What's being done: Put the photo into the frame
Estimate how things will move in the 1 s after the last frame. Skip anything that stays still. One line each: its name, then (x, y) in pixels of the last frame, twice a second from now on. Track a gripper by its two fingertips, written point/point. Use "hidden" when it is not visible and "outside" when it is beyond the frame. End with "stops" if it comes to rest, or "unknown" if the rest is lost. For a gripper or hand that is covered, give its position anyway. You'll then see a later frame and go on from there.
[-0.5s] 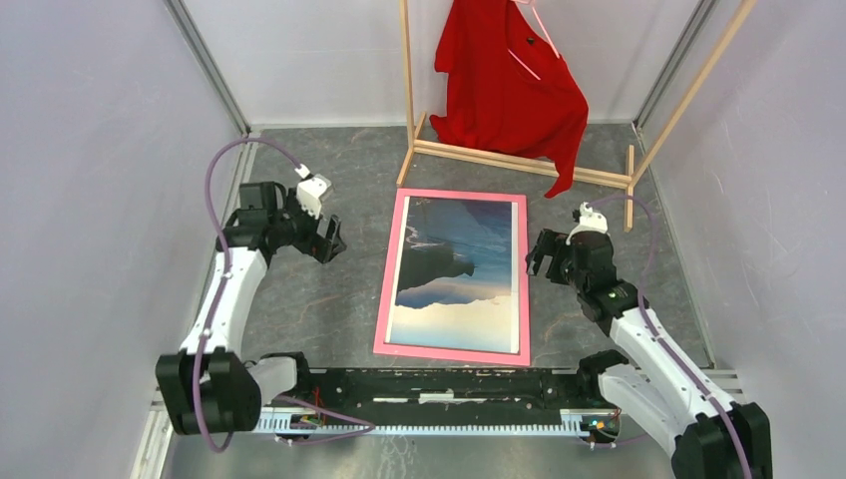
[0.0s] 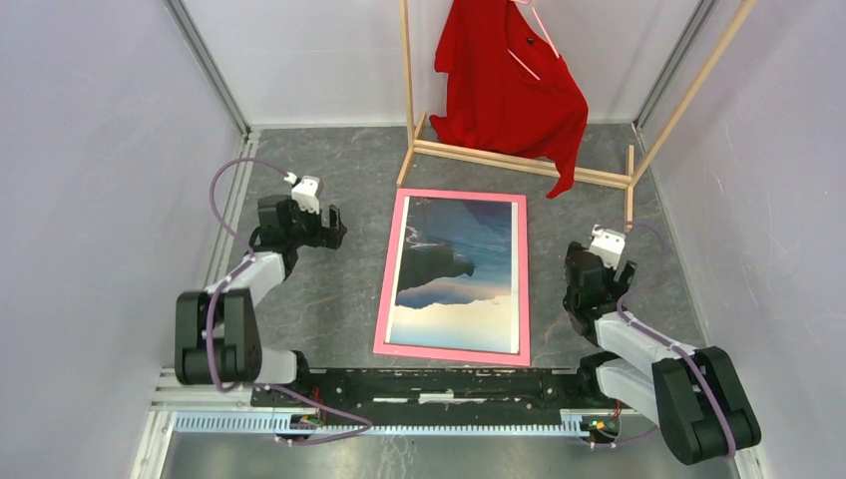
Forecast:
robot's right gripper: (583, 263)/(620, 276) (600, 248)/(636, 266) (579, 230)/(618, 237)

